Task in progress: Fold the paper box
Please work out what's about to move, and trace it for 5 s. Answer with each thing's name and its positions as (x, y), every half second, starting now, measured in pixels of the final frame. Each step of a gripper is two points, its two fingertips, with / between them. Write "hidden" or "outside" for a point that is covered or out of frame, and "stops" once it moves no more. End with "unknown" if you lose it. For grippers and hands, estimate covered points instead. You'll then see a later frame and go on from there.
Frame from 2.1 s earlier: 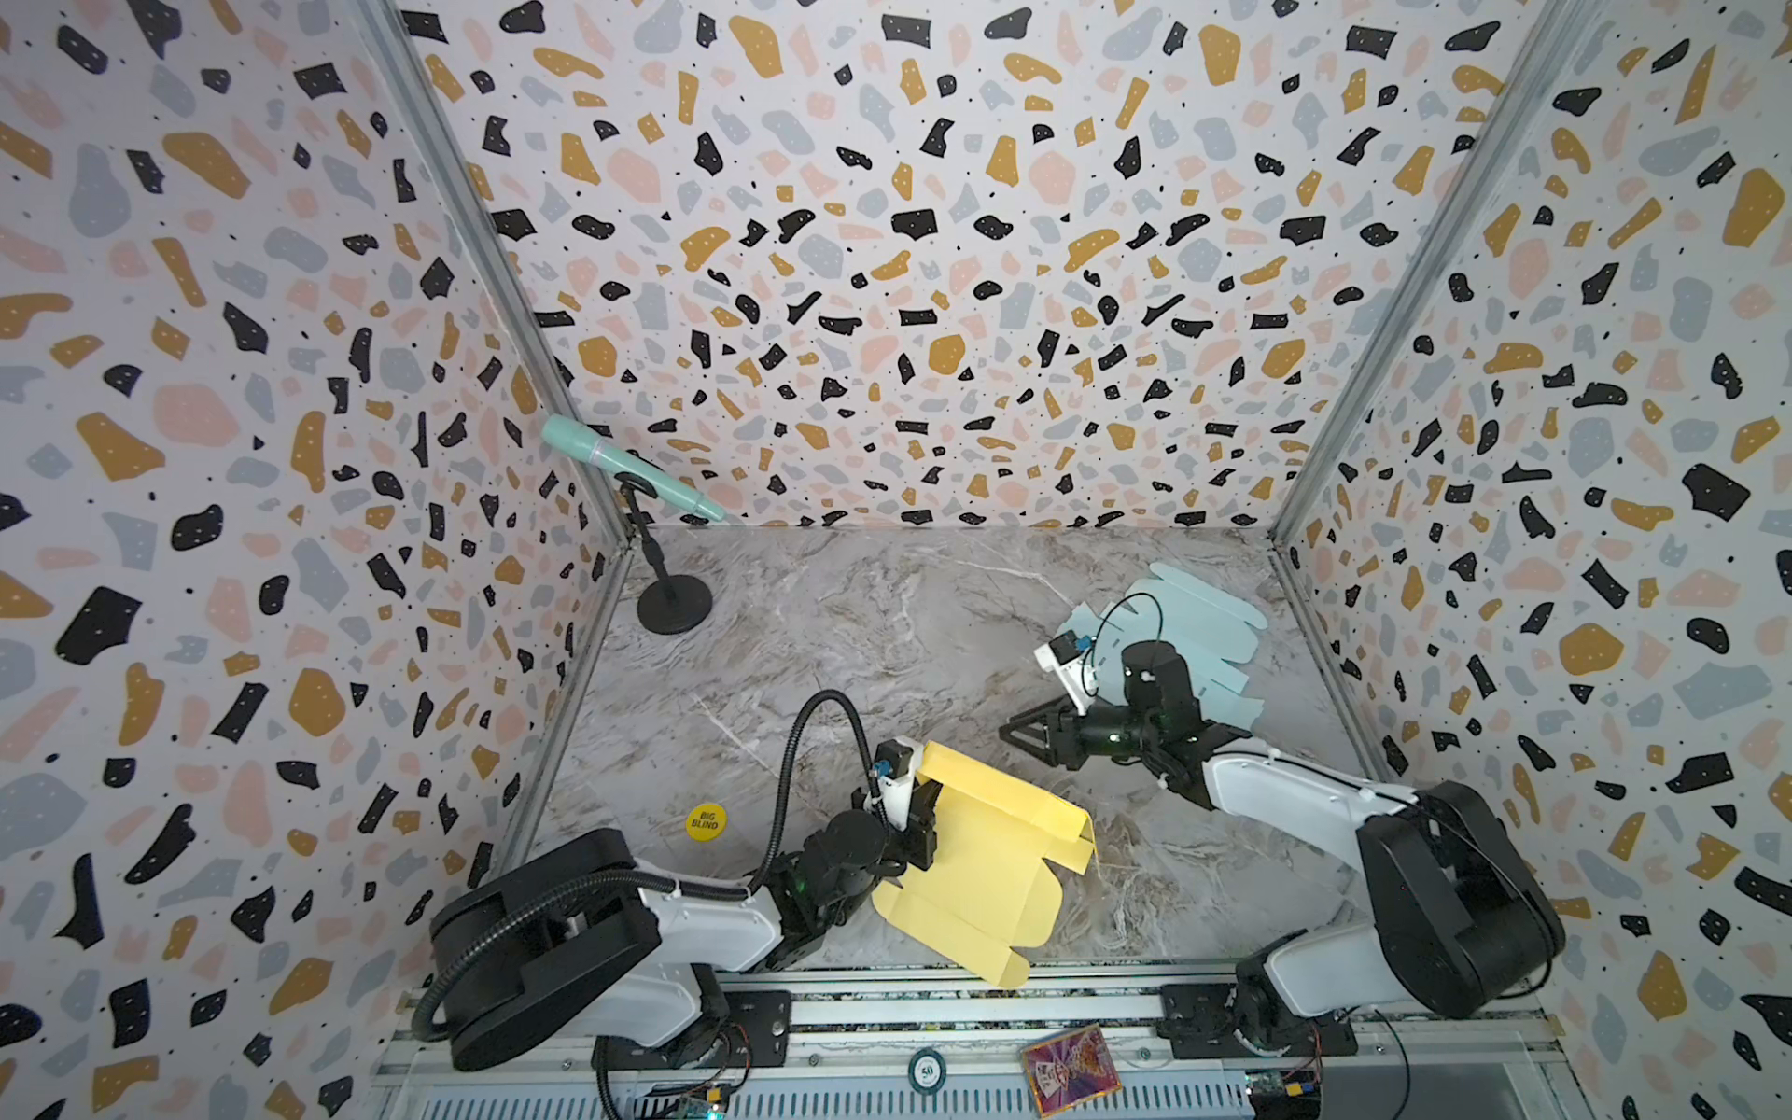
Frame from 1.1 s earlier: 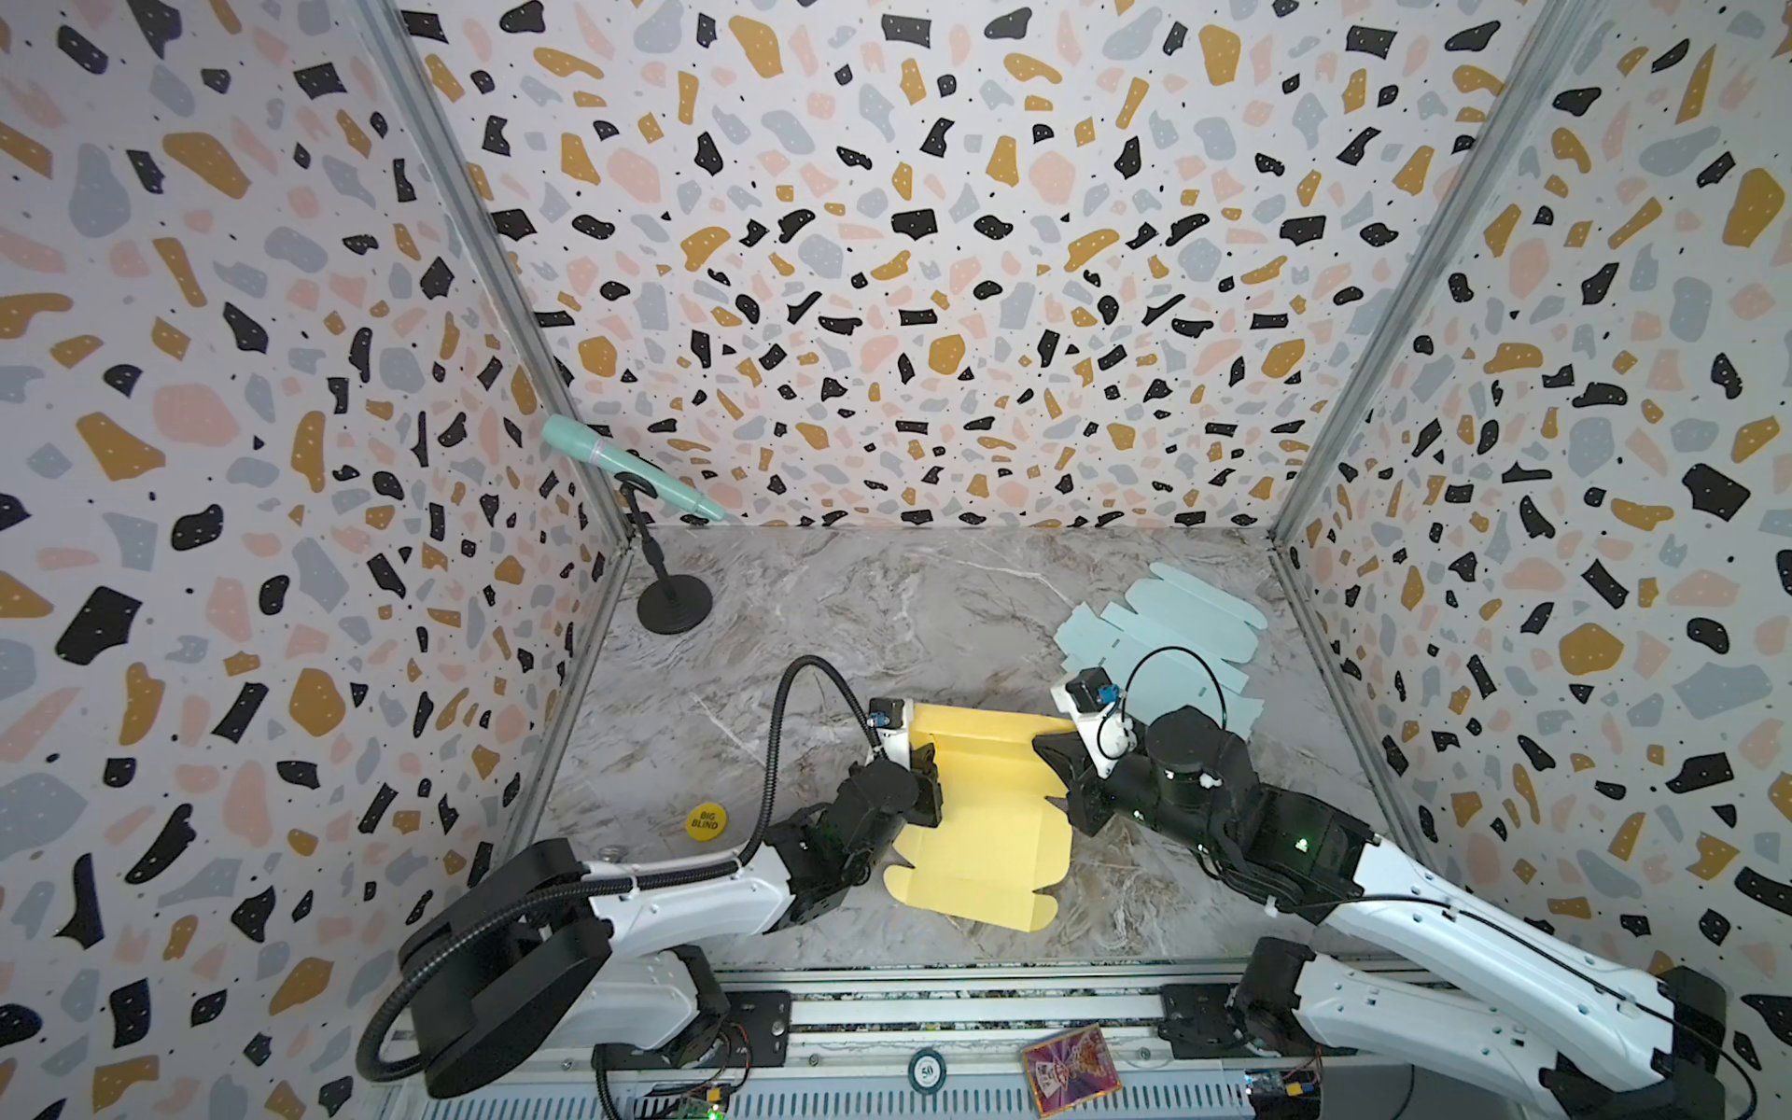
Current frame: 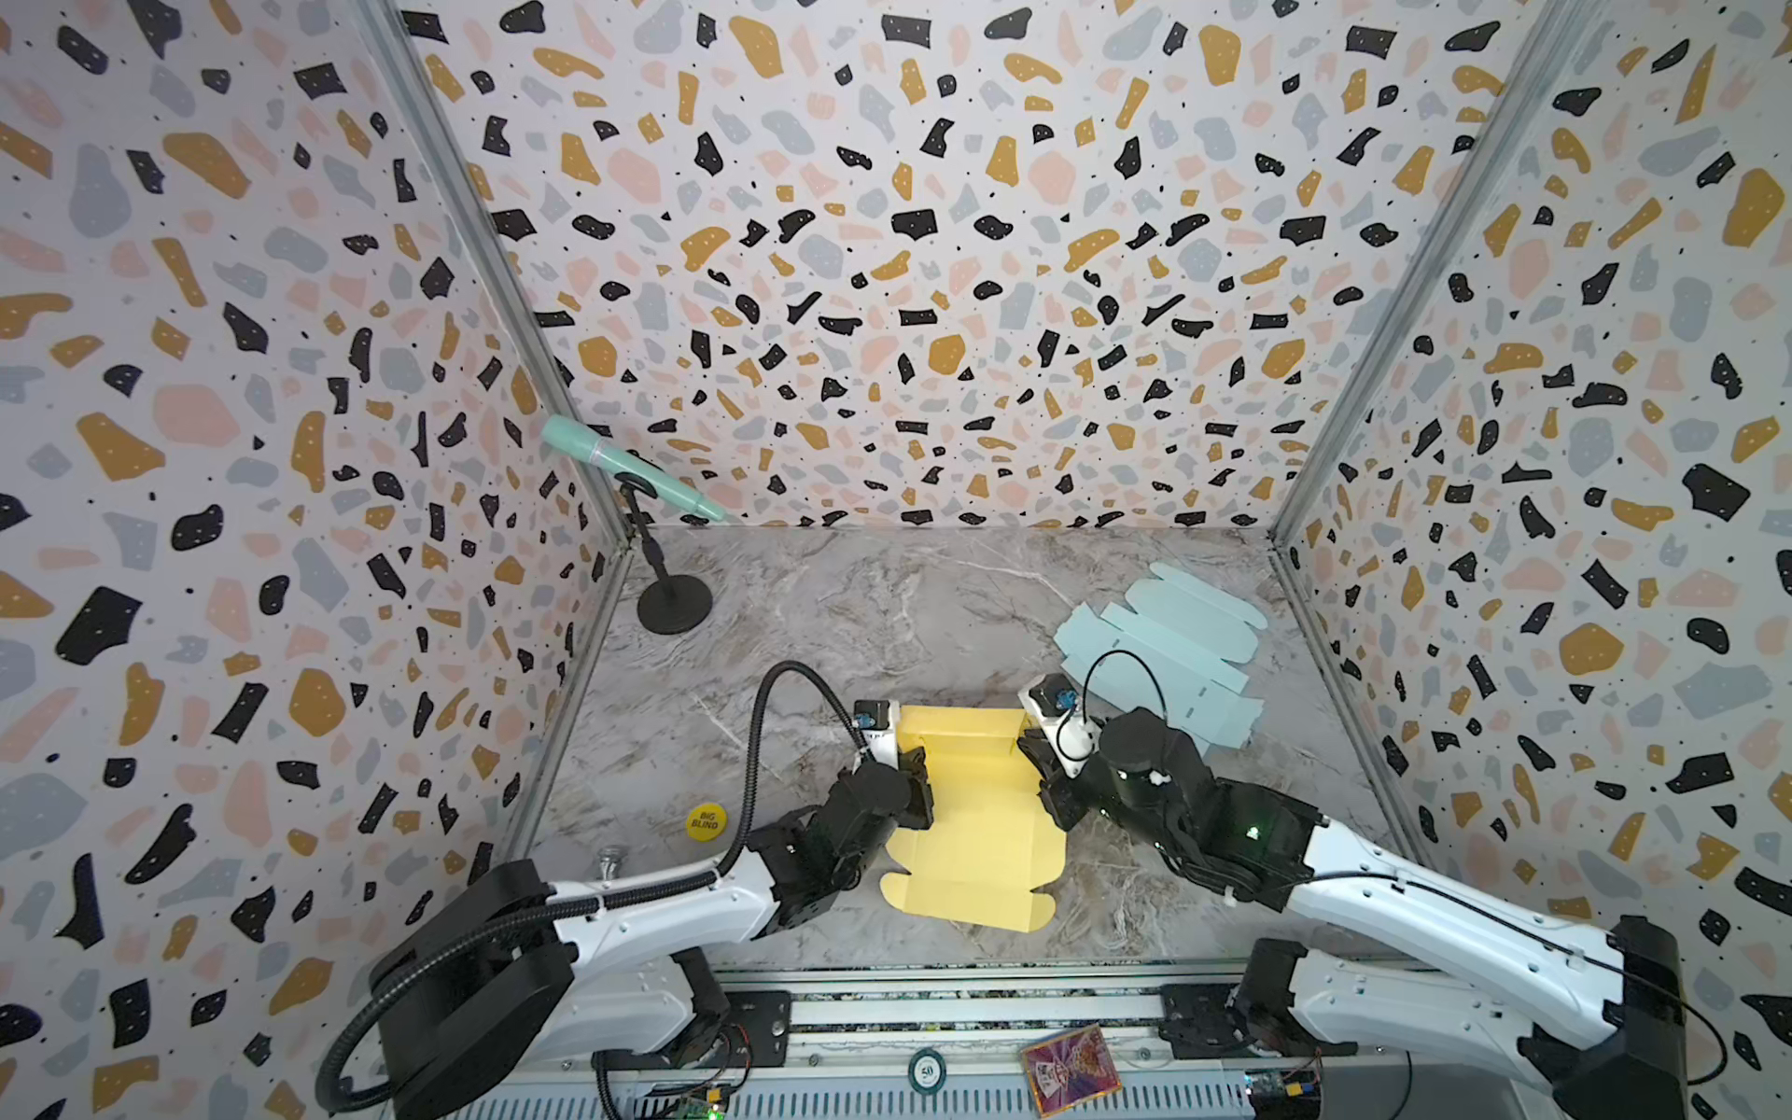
yellow paper box: (974, 809) (959, 788) (949, 788) (949, 791) (948, 790) (945, 791) (938, 793) (929, 802) (924, 812) stops
left gripper: (924, 753)/(907, 750) (903, 727)/(888, 729) (897, 725)/(881, 726) (902, 727)/(886, 728) (906, 726)/(890, 728) (901, 728)/(885, 728) (893, 731)/(876, 731) (889, 739)/(872, 738) stops
right gripper: (1019, 736)/(1033, 759) (1087, 725)/(1061, 759) (1082, 729)/(1063, 769) (1062, 729)/(1040, 771) (1050, 731)/(1018, 771) (1047, 732)/(1016, 769) (1065, 744)/(1039, 780) (1062, 746)/(1043, 782) (1034, 738)/(1014, 771) (1011, 746)/(990, 776) (987, 749)/(968, 771)

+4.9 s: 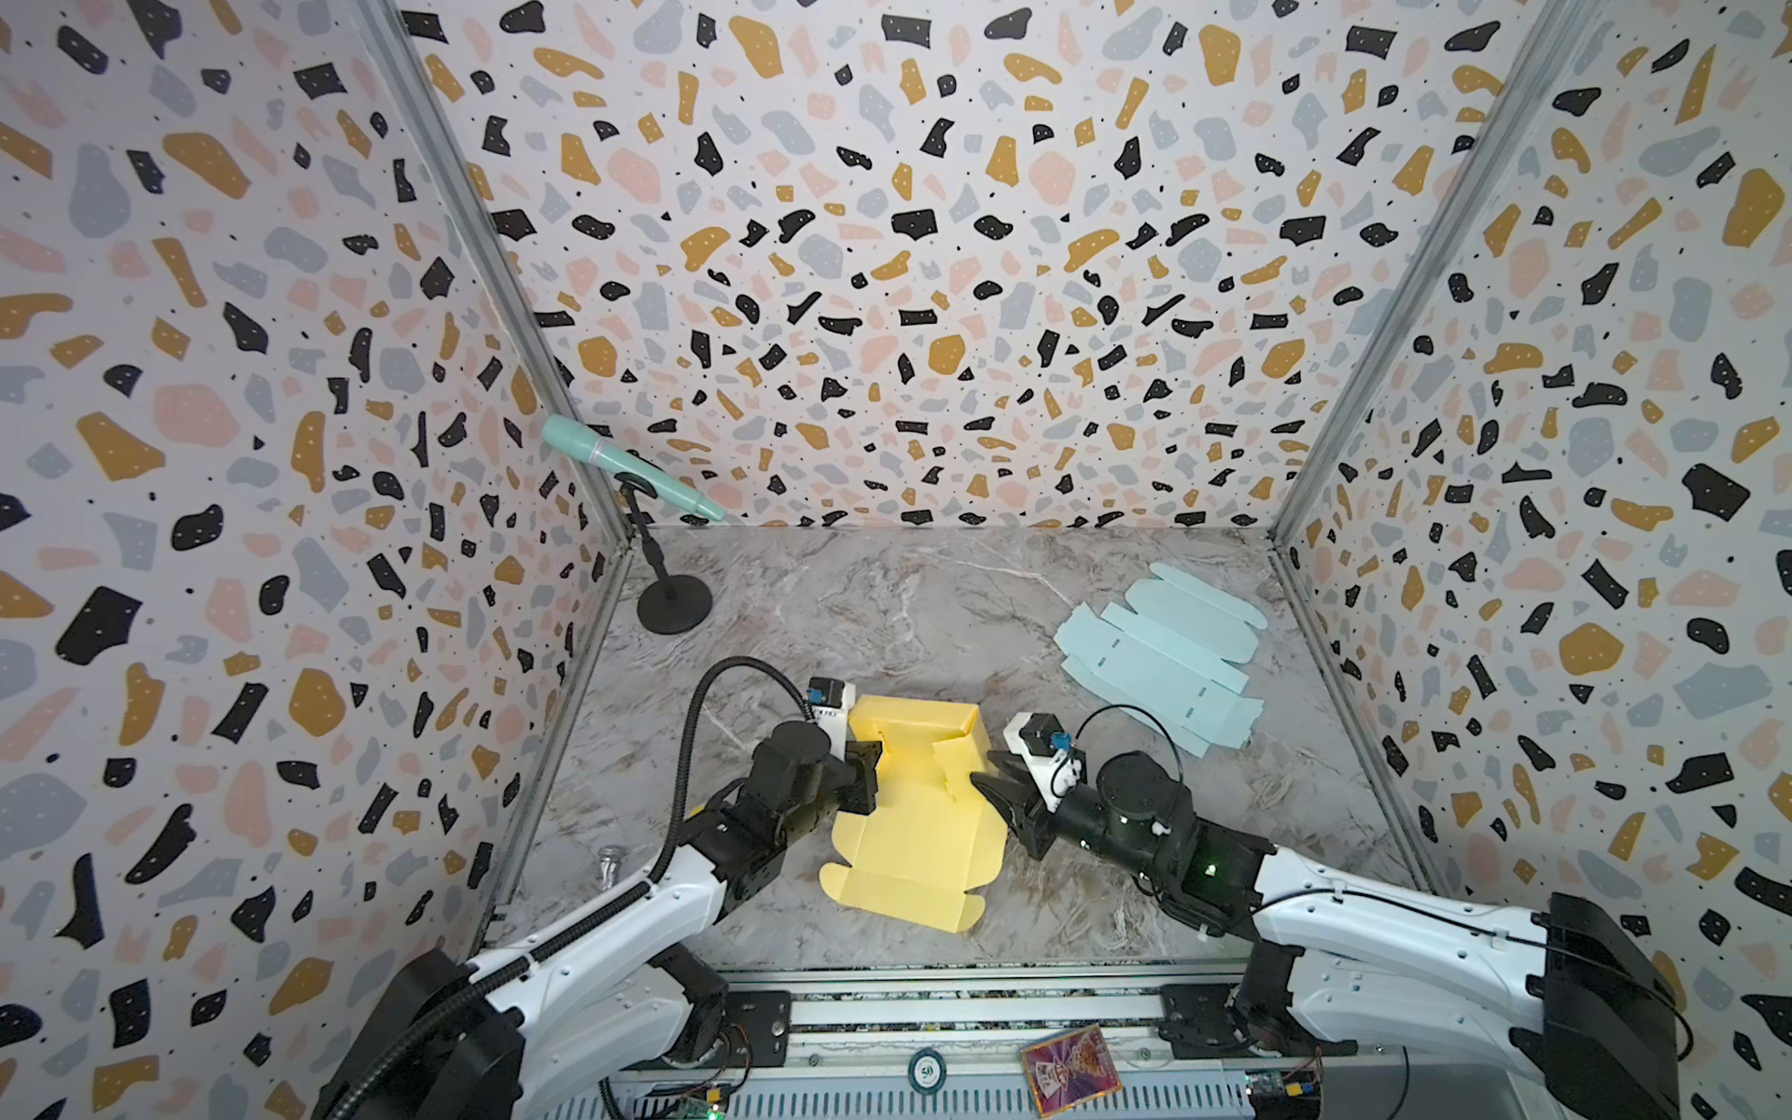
yellow paper box: (916, 806) (910, 801) (907, 810) (911, 812) (917, 806) (921, 800) (922, 801) (923, 807) (928, 818) (950, 850) (966, 855)
left gripper: (882, 745)/(865, 745) (865, 753)/(848, 750) (861, 764)/(844, 764) (866, 767)/(849, 767) (871, 767)/(854, 767) (872, 766)/(856, 767) (872, 764)/(856, 766) (876, 763)/(859, 764) (887, 765)/(870, 764) (925, 783)/(910, 776) (944, 787)/(930, 778)
right gripper: (991, 753)/(972, 776) (972, 734)/(955, 750) (957, 734)/(941, 754) (945, 741)/(924, 759) (939, 736)/(917, 752) (940, 726)/(917, 740) (942, 729)/(920, 744) (950, 746)/(930, 761) (966, 747)/(950, 763) (1010, 687)/(1008, 701) (1028, 688)/(999, 716)

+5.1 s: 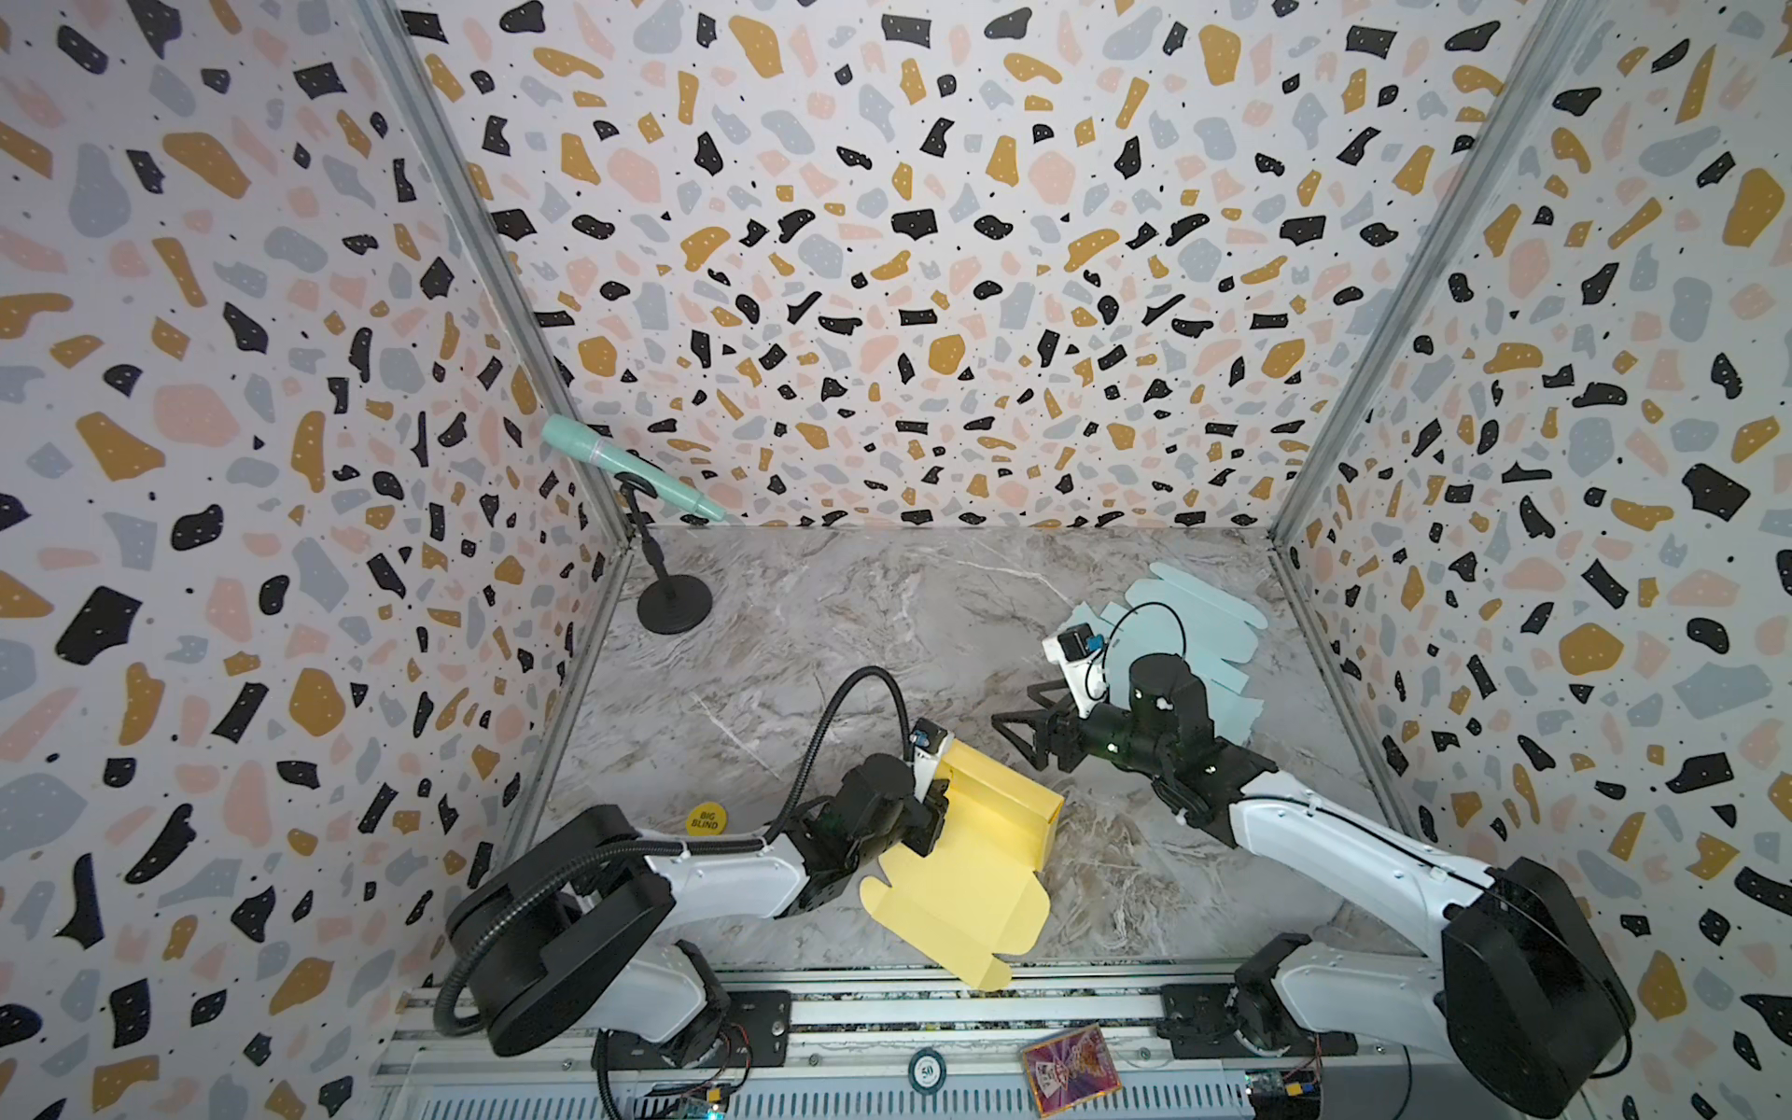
yellow paper box: (969, 854) (980, 851) (975, 849) (977, 846) (977, 846) (977, 846) (977, 846) (977, 846) (987, 836) (1002, 822) (1013, 812)
left gripper: (946, 787)/(932, 778) (969, 787)/(955, 778) (976, 789)/(962, 778) (975, 783)/(961, 774) (972, 781)/(958, 773) (960, 797)/(946, 788) (946, 815)/(932, 806) (912, 823)/(902, 813) (900, 824)/(890, 813) (905, 822)/(895, 810) (920, 827)/(914, 812)
right gripper: (1030, 692)/(994, 722) (1019, 742)/(1008, 753) (1010, 740)/(1001, 751) (1015, 748)/(1006, 759) (1024, 738)/(1018, 750) (1014, 742)/(1002, 754) (1002, 748)/(983, 762) (999, 771)/(981, 787) (1016, 770)/(1000, 785) (1041, 758)/(1024, 772) (1056, 749)/(1043, 762)

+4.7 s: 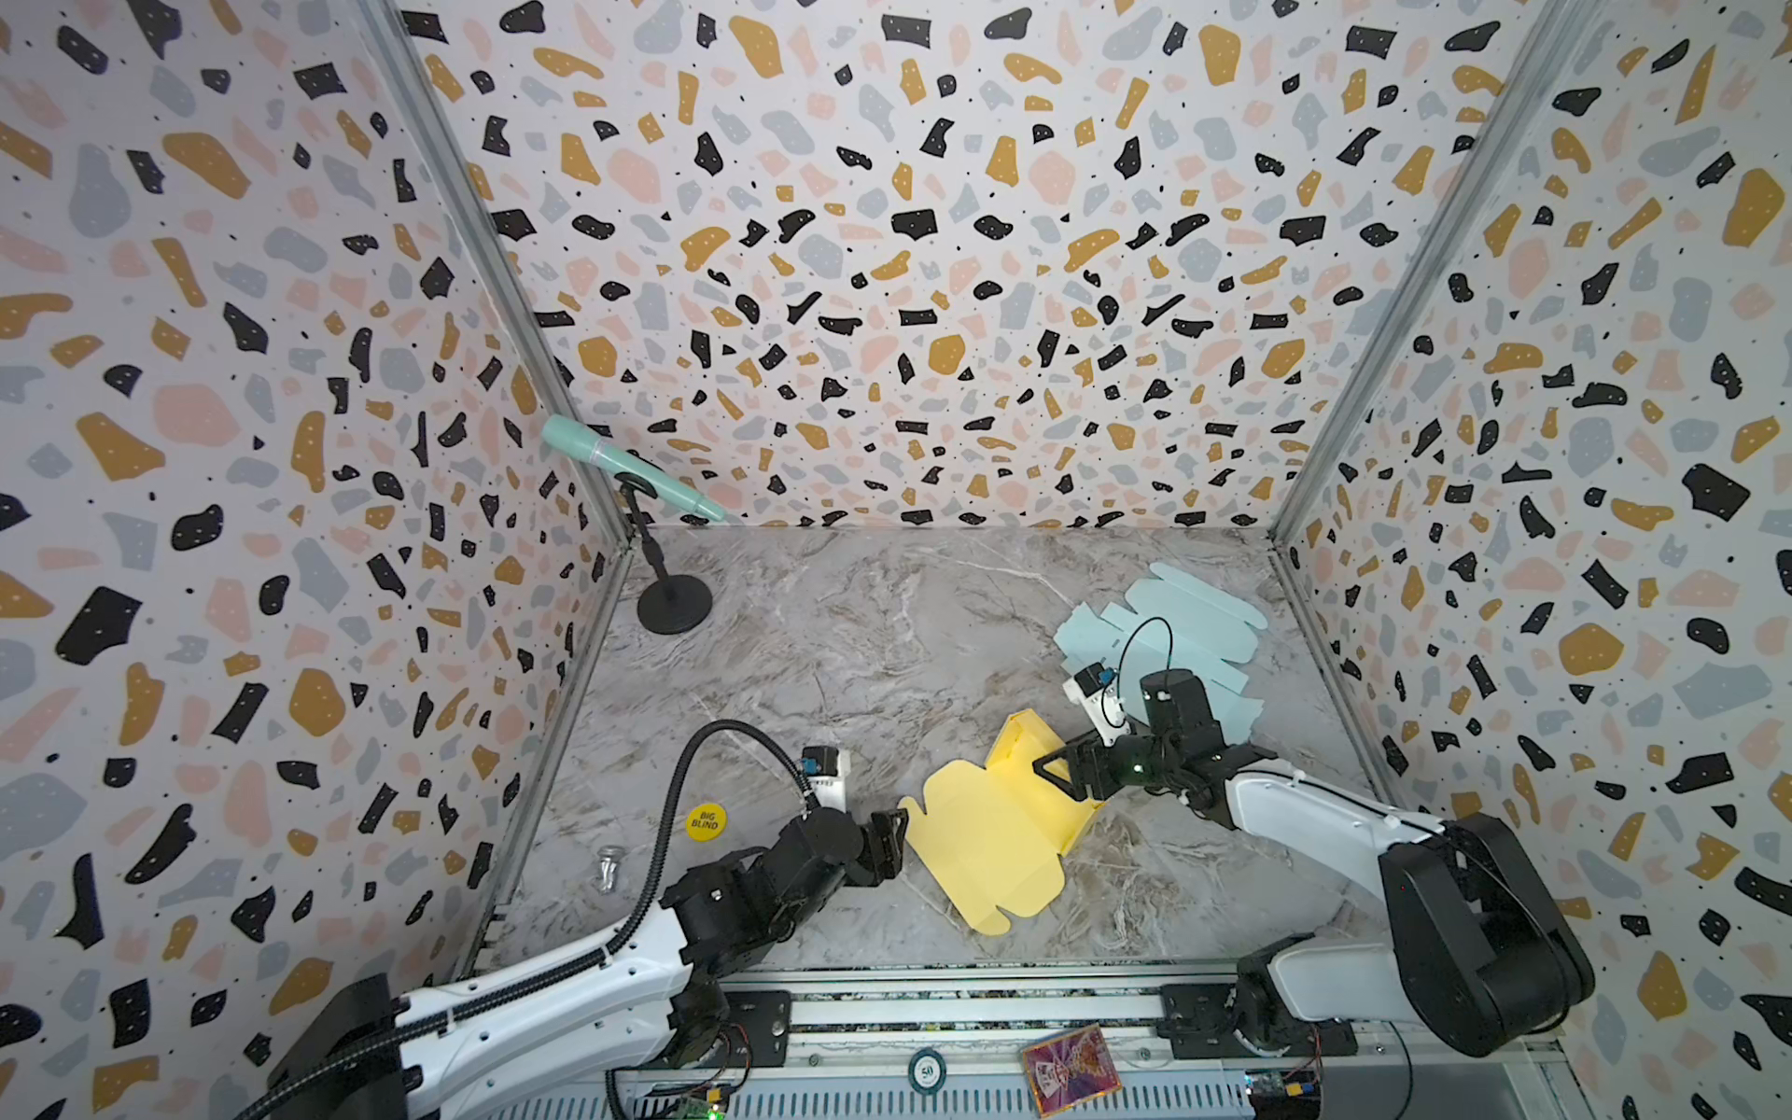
yellow paper box: (1008, 818) (1017, 809) (1022, 802) (1022, 801) (1024, 799) (1028, 798) (1030, 801) (1014, 764) (991, 780) (969, 796) (946, 812)
left gripper: (907, 820)/(899, 809) (928, 831)/(923, 814) (944, 840)/(944, 820) (951, 847)/(958, 825) (952, 846)/(960, 824) (952, 846)/(960, 823) (949, 837)/(958, 818) (938, 792)/(941, 773) (939, 778)/(937, 761) (940, 764)/(933, 749) (941, 750)/(930, 736)
right gripper: (1050, 753)/(1033, 767) (1060, 746)/(1049, 758) (1068, 742)/(1058, 753) (1070, 742)/(1058, 753) (1071, 740)/(1060, 751) (1072, 739)/(1061, 750) (1084, 736)/(1067, 750) (1114, 711)/(1078, 739) (1068, 708)/(1040, 739) (1021, 706)/(1001, 739) (974, 703)/(963, 739)

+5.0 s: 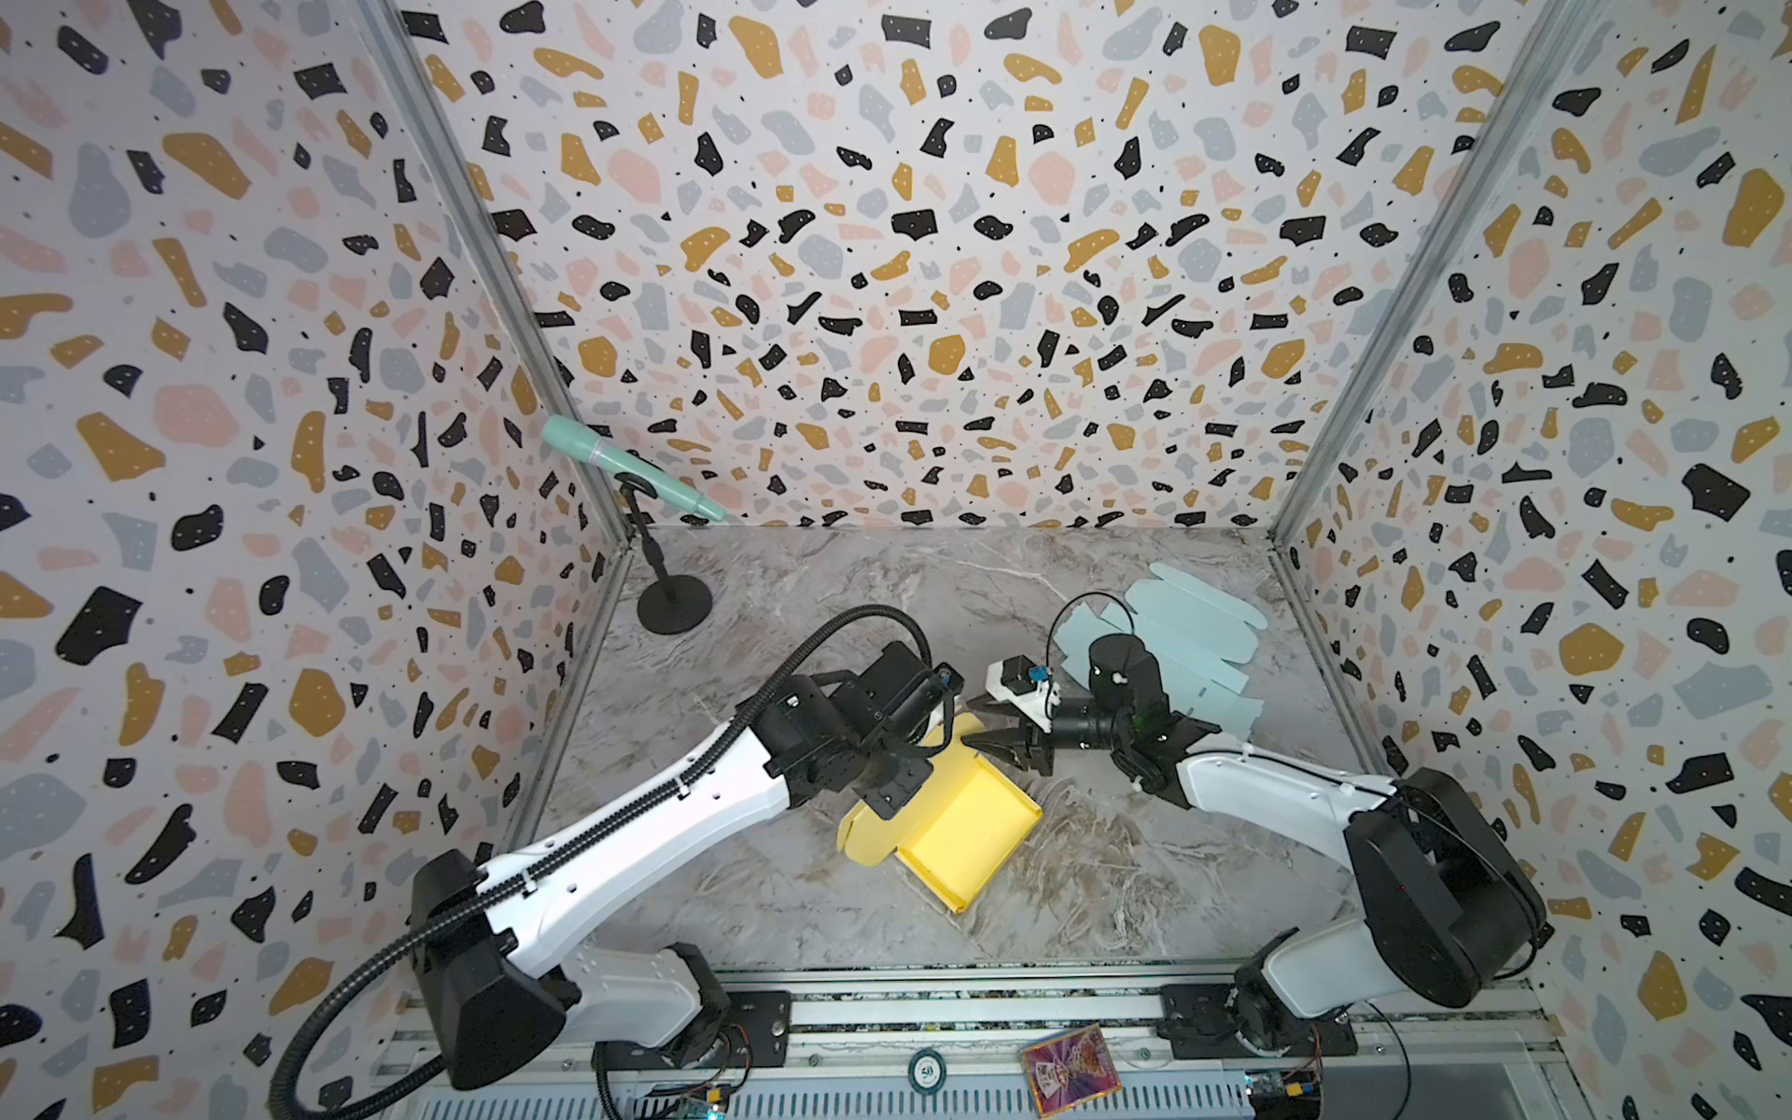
yellow paper box: (946, 812) (939, 811) (932, 809) (952, 801) (960, 795) (964, 795) (966, 792) (968, 792) (956, 780) (941, 764) (927, 755)
left gripper: (941, 750)/(930, 736) (938, 750)/(927, 736) (935, 750)/(924, 736) (893, 798)/(899, 776) (904, 801)/(913, 778) (899, 808)/(905, 788) (890, 801)/(898, 781) (886, 801)/(892, 781) (883, 787)/(883, 770) (882, 770)/(876, 756) (884, 756)/(874, 742)
right gripper: (974, 703)/(963, 739) (972, 706)/(959, 736) (969, 708)/(955, 734) (988, 720)/(983, 734) (1005, 717)/(997, 731) (1014, 719)/(1003, 730) (1016, 717)/(1005, 728) (1016, 717)/(1005, 728) (1009, 710)/(997, 722) (1000, 702)/(986, 716) (991, 702)/(977, 716)

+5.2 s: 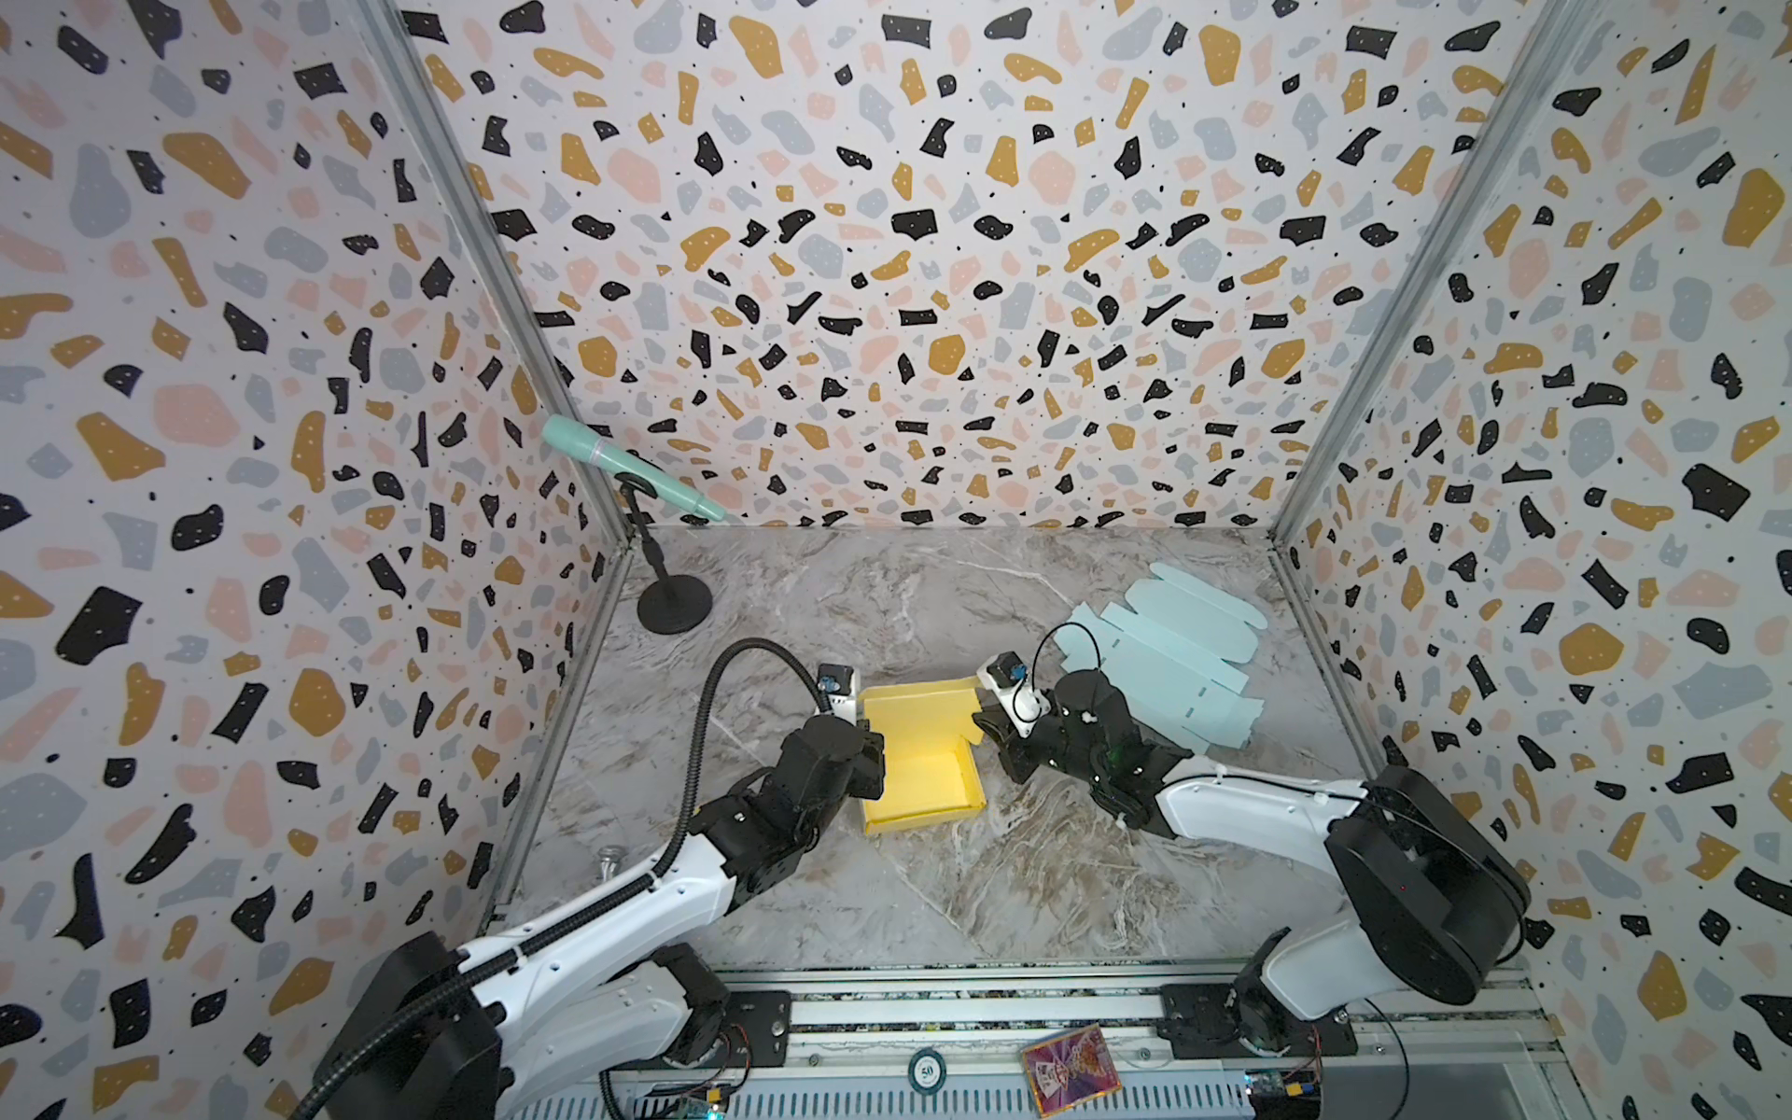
yellow paper box: (921, 753) (935, 734) (956, 741) (963, 749) (968, 757) (974, 764) (984, 771) (997, 773) (1016, 776) (1029, 784) (1035, 793)
left gripper: (885, 750)/(874, 736) (893, 745)/(882, 728) (912, 756)/(898, 744) (923, 770)/(909, 759) (931, 784)/(917, 773) (938, 796)/(924, 787) (947, 804)/(933, 796) (959, 805)/(943, 796) (980, 809)/(963, 800) (994, 816)/(976, 806) (999, 822)/(979, 811)
right gripper: (988, 703)/(974, 717) (988, 686)/(977, 697) (1007, 691)/(994, 704) (1015, 701)/(1002, 714) (1021, 716)/(1009, 728) (1026, 725)/(1015, 738) (1038, 730)/(1023, 745) (1083, 717)/(1056, 734) (1082, 695)/(1053, 707) (1063, 707)/(1041, 717) (1062, 741)/(1044, 754)

